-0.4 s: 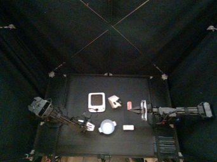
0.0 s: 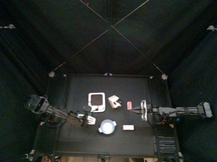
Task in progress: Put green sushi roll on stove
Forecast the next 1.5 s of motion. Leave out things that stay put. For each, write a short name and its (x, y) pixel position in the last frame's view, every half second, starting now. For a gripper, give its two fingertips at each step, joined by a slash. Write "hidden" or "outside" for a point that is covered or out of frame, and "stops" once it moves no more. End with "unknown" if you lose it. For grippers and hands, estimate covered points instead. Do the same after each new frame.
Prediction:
white slotted spatula: (88, 119) (89, 106) (94, 99) (94, 98)
robot's left gripper: (88, 117)/(94, 119) (89, 104)/(95, 105) (94, 99)/(100, 100) (95, 98)/(101, 99)

